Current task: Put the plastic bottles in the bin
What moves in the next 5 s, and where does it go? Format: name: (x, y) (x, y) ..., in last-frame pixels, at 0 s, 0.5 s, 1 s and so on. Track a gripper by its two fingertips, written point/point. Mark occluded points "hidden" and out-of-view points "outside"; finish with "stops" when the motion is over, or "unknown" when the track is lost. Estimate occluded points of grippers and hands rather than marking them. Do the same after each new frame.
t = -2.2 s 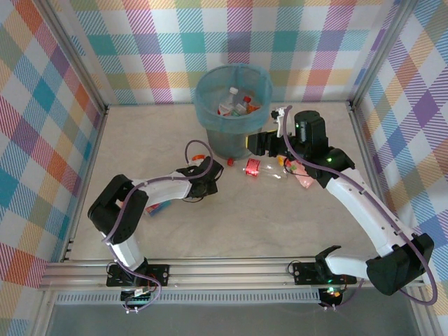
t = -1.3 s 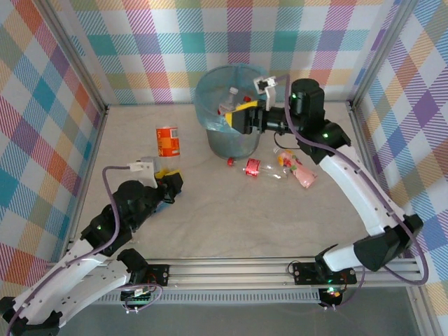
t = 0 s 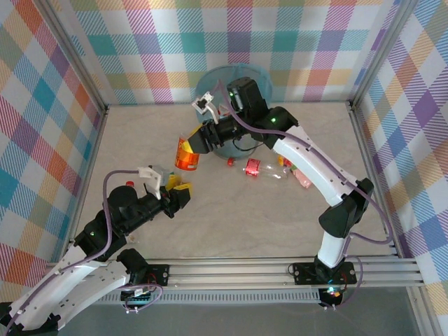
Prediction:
orange-label plastic bottle: (186, 158) (216, 97) (236, 105) hidden (238, 136) stops
blue-capped water bottle: hidden (161, 202) (161, 202) (161, 202) (161, 202) (161, 202) (161, 202) (161, 202) (163, 203) (166, 205) (169, 208)
robot's left gripper: (182, 178)/(191, 184) (168, 172)/(186, 179) (168, 172)/(187, 178) (168, 172)/(187, 177) (165, 173)/(185, 178) (152, 174)/(174, 175) (153, 184)/(176, 185) (145, 176)/(169, 176) (143, 180)/(166, 179) (148, 186)/(171, 184) (154, 185)/(171, 184)
robot's right gripper: (184, 147)/(188, 140) (217, 84)/(228, 78) (229, 94)/(241, 89) (226, 115)/(236, 109) (221, 118)/(233, 112) (222, 85)/(237, 78) (215, 106)/(230, 96) (226, 144)/(241, 134) stops

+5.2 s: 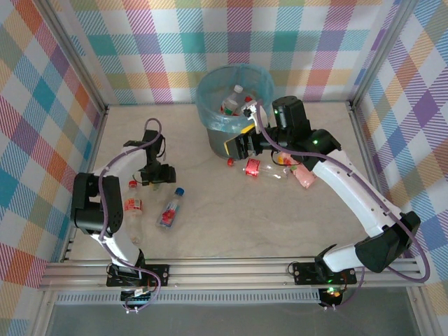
clear bottle with green neck band: (158, 176) (182, 165) (200, 158) (202, 156) (200, 153) (206, 127) (219, 89) (228, 93) (227, 113) (227, 121) (226, 122)
robot's left gripper: (154, 183)/(170, 182) (162, 157)/(177, 159) (197, 159)/(209, 168) (199, 156)/(211, 165) (196, 153)/(210, 162) (187, 145)/(208, 158) (164, 148)/(188, 160) (164, 154)/(188, 165) (164, 156)/(188, 166) (162, 156)/(187, 165) (143, 173)/(171, 173)
robot's right gripper: (225, 145)/(241, 133) (219, 138)/(231, 129) (202, 142)/(213, 135) (203, 140)/(210, 135) (202, 137)/(207, 133) (203, 119)/(208, 114) (227, 59)/(237, 53) (228, 76)/(236, 72) (219, 103)/(225, 99) (216, 108)/(227, 102) (224, 70)/(243, 62)

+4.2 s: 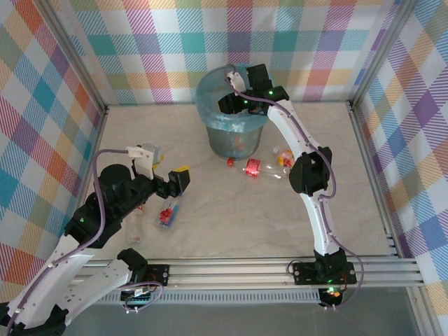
blue-capped water bottle: (170, 209) (170, 209) (170, 209) (170, 209) (170, 209) hidden (166, 182) (176, 172) (184, 172) (184, 171) (208, 114)
robot's left gripper: (165, 156)/(189, 166) (156, 157)/(182, 164) (143, 187)/(170, 186) (153, 209)/(179, 208) (157, 218)/(180, 214) (164, 219)/(181, 216) (165, 209)/(178, 207) (175, 187)/(186, 191) (184, 191)/(192, 198) (180, 189)/(193, 200) (162, 184)/(182, 199)
robot's right gripper: (218, 106)/(225, 103) (216, 101)/(230, 94) (225, 80)/(244, 73) (208, 153)/(221, 144) (206, 168)/(219, 162) (204, 169)/(215, 163) (203, 163)/(215, 156) (191, 141)/(201, 133) (181, 146)/(185, 143) (181, 146)/(183, 145) (207, 85)/(211, 81)

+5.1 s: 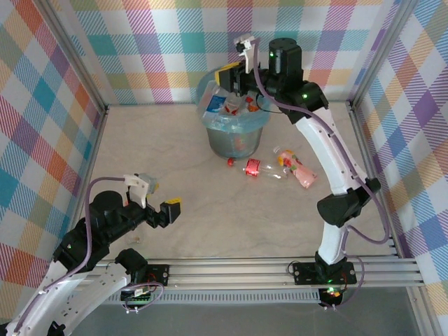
blue-capped water bottle: (214, 100) (219, 104) (224, 111) (227, 116) stops
robot's left gripper: (160, 185)/(181, 198) (156, 185)/(179, 195) (150, 187)/(174, 194) (146, 187)/(171, 192) (126, 189)/(153, 188) (121, 191)/(149, 187) (122, 197)/(150, 191) (131, 210)/(157, 202) (121, 215)/(144, 198) (131, 224)/(151, 208) (142, 222)/(157, 209)
robot's right gripper: (216, 74)/(221, 71) (218, 78)/(223, 75) (210, 94)/(215, 90) (212, 104)/(220, 98) (212, 84)/(227, 75) (214, 85)/(230, 76) (196, 132)/(207, 115) (190, 173)/(195, 155) (189, 175)/(194, 158) (191, 178)/(196, 161) (191, 178)/(196, 161)

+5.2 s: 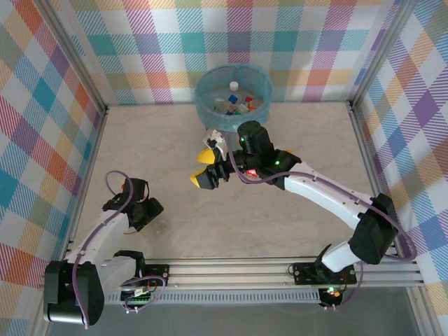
red-capped bottle with red and white label: (144, 209) (151, 180) (158, 150) (186, 160) (204, 161) (211, 129) (224, 82) (222, 94) (221, 93) (221, 92) (220, 98)
robot's left gripper: (145, 220)/(157, 210) (146, 214)/(155, 206) (157, 165)/(169, 164) (196, 174)/(206, 182) (196, 179)/(205, 189) (155, 166)/(178, 177) (144, 172)/(170, 177) (143, 174)/(170, 177) (140, 174)/(167, 175) (141, 174)/(168, 175) (138, 175)/(165, 175)
robot's right gripper: (191, 178)/(196, 161) (191, 178)/(197, 162) (185, 158)/(194, 142) (206, 135)/(218, 123) (208, 136)/(210, 131) (222, 86)/(226, 81) (229, 58)/(236, 55) (219, 78)/(224, 74) (213, 79)/(218, 74) (224, 73)/(229, 71) (227, 76)/(232, 75)

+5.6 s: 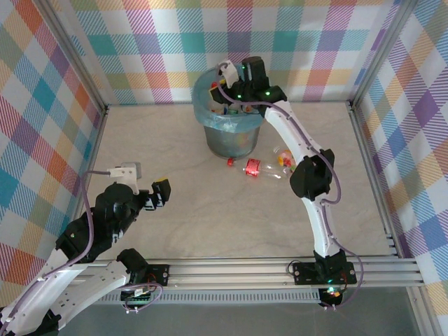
red-capped bottle with red and white label: (218, 106) (217, 115) (217, 120) stops
red-label cola bottle: (258, 168) (258, 168) (258, 168) (258, 168) (258, 168) (258, 168) (255, 173) (252, 175) (243, 168) (231, 158) (219, 148)
robot's left gripper: (138, 178)/(165, 179) (140, 178)/(167, 179) (138, 175)/(165, 176) (159, 171)/(183, 177) (201, 160)/(222, 173) (200, 158)/(225, 165) (197, 164)/(223, 168) (190, 165)/(216, 167) (183, 166)/(209, 167) (174, 166)/(201, 166) (144, 157)/(172, 154)
robot's right gripper: (212, 92)/(217, 88) (212, 103)/(219, 97) (215, 85)/(229, 78) (233, 74)/(250, 69) (280, 129)/(297, 129) (259, 163)/(273, 161) (251, 175)/(265, 169) (248, 182)/(261, 175) (247, 184)/(259, 177) (240, 189)/(249, 182) (218, 168)/(227, 160)

